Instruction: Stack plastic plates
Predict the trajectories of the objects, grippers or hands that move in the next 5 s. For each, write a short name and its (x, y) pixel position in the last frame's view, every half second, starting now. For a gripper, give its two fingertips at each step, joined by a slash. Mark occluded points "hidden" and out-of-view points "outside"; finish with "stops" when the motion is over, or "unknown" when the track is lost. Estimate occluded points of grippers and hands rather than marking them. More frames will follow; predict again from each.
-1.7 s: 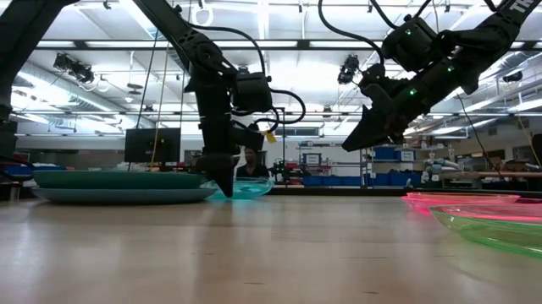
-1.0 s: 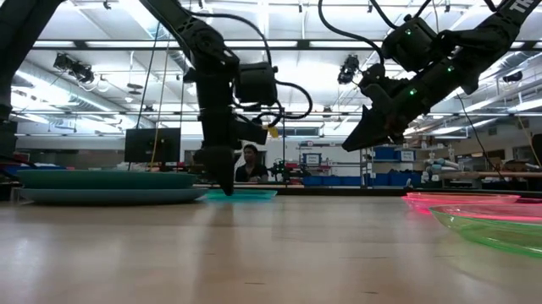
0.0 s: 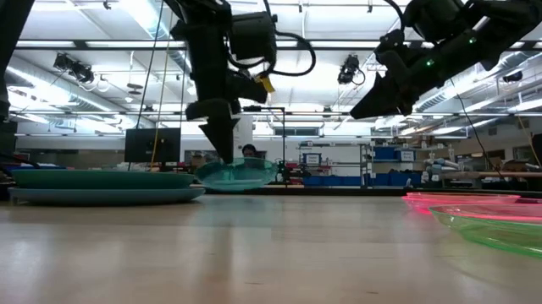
translucent teal plate: (236, 174) (224, 157) (197, 141) (152, 125) (122, 131) (116, 151) (121, 161) (121, 167) hidden hidden hidden
robot's left gripper: (229, 162)/(229, 163) (222, 143)/(222, 143) (193, 119)/(193, 119) (142, 109)/(142, 109) (109, 120)/(109, 120) (100, 154)/(100, 154) (104, 155)/(104, 155) (116, 160)/(115, 161) (120, 152)/(116, 153) (177, 128)/(175, 126) (228, 100)/(226, 98)
robot's right gripper: (351, 113)/(354, 116) (354, 117)/(356, 119) (353, 116)/(356, 119) (354, 115)/(356, 118) (354, 114)/(356, 117) (352, 112)/(355, 114) (353, 113)/(355, 115) (353, 112)/(355, 115) (363, 127)/(365, 129) (386, 136)/(386, 141) (465, 153)/(462, 157)

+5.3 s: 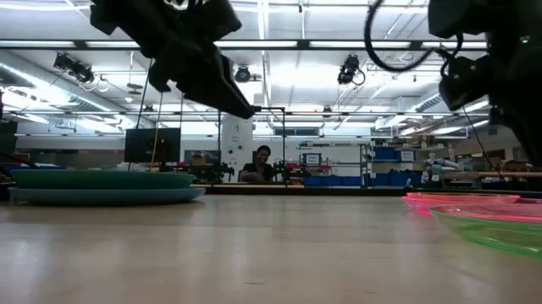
translucent pink plate: (481, 209) (456, 208) (379, 204) (378, 204) (263, 200) (258, 198) (253, 196) (248, 194) (215, 175) (182, 156) (148, 142)
robot's left gripper: (252, 113)/(249, 115) (213, 140)/(207, 144) (212, 139)/(205, 144) (218, 129)/(210, 132) (200, 132)/(188, 135) (218, 167)/(211, 172) (225, 190)/(217, 198) (219, 199)/(218, 200) (227, 169)/(227, 169) (179, 140)/(179, 140) (126, 126)/(126, 126)
robot's right gripper: outside outside (491, 201)/(487, 200) (483, 214)/(479, 212) (384, 160)/(383, 161) (378, 123)/(379, 125) (373, 124)/(373, 125) (346, 96)/(346, 98) (349, 101)/(349, 101) (361, 121)/(363, 119) (360, 124)/(363, 122)

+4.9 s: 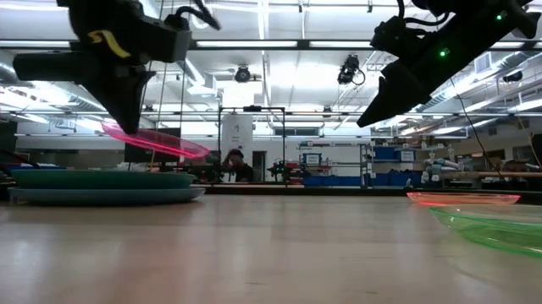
translucent pink plate: (155, 141) (120, 147) hidden hidden hidden hidden hidden hidden hidden hidden hidden
translucent lime green plate: (518, 230) (518, 230) (518, 230) (518, 230) (518, 230) (518, 230) (518, 230) (518, 230) (498, 226) (422, 210) (420, 210)
robot's left gripper: (132, 132)/(132, 132) (96, 131)/(96, 131) (94, 154)/(94, 154) (105, 151)/(98, 159) (188, 107)/(179, 111) (243, 107)/(232, 113) (271, 123)/(259, 131) (277, 122)/(265, 130) (262, 122)/(250, 130) (270, 114)/(257, 121) (316, 162)/(304, 175)
robot's right gripper: (360, 124)/(363, 122) (359, 123)/(362, 122) (357, 122)/(360, 121) (357, 125)/(359, 124) (404, 117)/(396, 125) outside/(529, 134) outside outside (455, 206)/(449, 211) (355, 139)/(356, 144) (399, 128)/(400, 131)

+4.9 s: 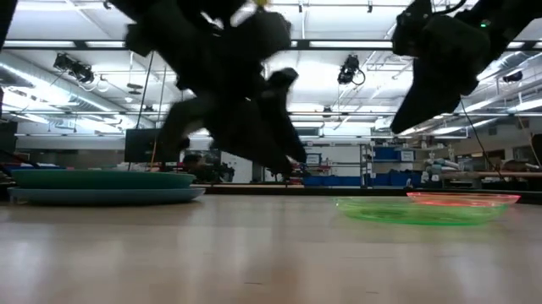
translucent lime green plate: (420, 210) (420, 210) (379, 193) (311, 164) (242, 135) (178, 130) (141, 139) (124, 152) hidden hidden hidden
robot's left gripper: (302, 155)/(290, 167) (337, 193)/(321, 210) (334, 209)/(330, 213) (296, 167)/(296, 168) (216, 113)/(216, 113) (155, 118)/(155, 118) (117, 134)/(117, 134) (117, 139)/(117, 139) (114, 161)/(114, 162) (131, 142)/(131, 145) (191, 105)/(187, 100)
robot's right gripper: (393, 129)/(394, 132) (413, 132)/(415, 135) (411, 129)/(413, 133) (414, 131)/(416, 131) (396, 125)/(399, 123) (385, 126)/(388, 124) (381, 124)/(383, 123) (380, 124)/(383, 123) (379, 123)/(382, 122) (379, 124)/(382, 123) (395, 145)/(397, 143)

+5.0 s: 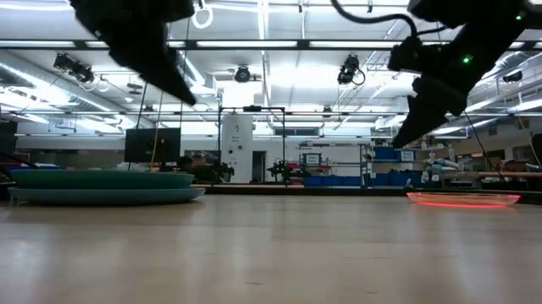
translucent orange plate: (463, 199) (463, 199) (463, 199) (463, 199) (463, 199) (463, 199) (418, 200) (418, 200) (418, 200) (290, 200) (260, 200)
robot's left gripper: (191, 105)/(187, 100) (208, 88)/(207, 79) (206, 89)/(203, 80) (188, 125)/(181, 118) (190, 123)/(182, 116) (171, 107)/(156, 94) (183, 106)/(169, 95) (256, 123)/(255, 121) (250, 133)/(246, 133) (243, 127)/(235, 128) (257, 165)/(253, 171)
robot's right gripper: (395, 145)/(397, 143) (426, 172)/(426, 171) (459, 182)/(460, 181) (479, 183)/(479, 181) (506, 181)/(506, 179) (446, 194)/(449, 192) (337, 142)/(338, 150) (417, 172)/(421, 171) (466, 190)/(470, 185) (393, 189)/(395, 190) (399, 172)/(401, 173)

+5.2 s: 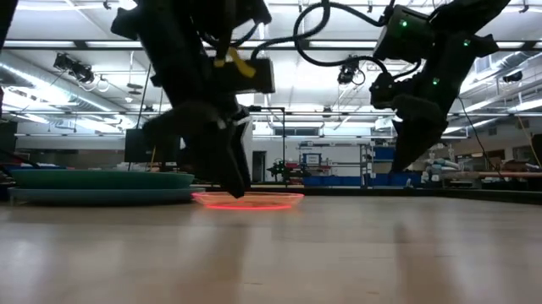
translucent orange plate: (248, 200) (248, 200) (243, 158) (200, 132) (151, 143) (113, 158) hidden hidden hidden hidden hidden
robot's left gripper: (248, 183)/(242, 192) (233, 199)/(229, 206) (228, 164)/(228, 164) (182, 115)/(182, 115) (133, 140)/(133, 140) (114, 144)/(113, 145) (126, 116)/(124, 122) (125, 123)/(125, 122) (131, 101)/(130, 96) (129, 94)/(129, 93) (130, 68)/(130, 67)
robot's right gripper: (395, 172)/(398, 172) (387, 164)/(389, 165) (382, 160)/(384, 161) (378, 158)/(380, 159) (371, 153)/(374, 155) (368, 152)/(371, 153) (368, 151)/(370, 151) (367, 111)/(369, 113) (385, 84)/(385, 89) (412, 65)/(411, 73) (419, 69)/(417, 77)

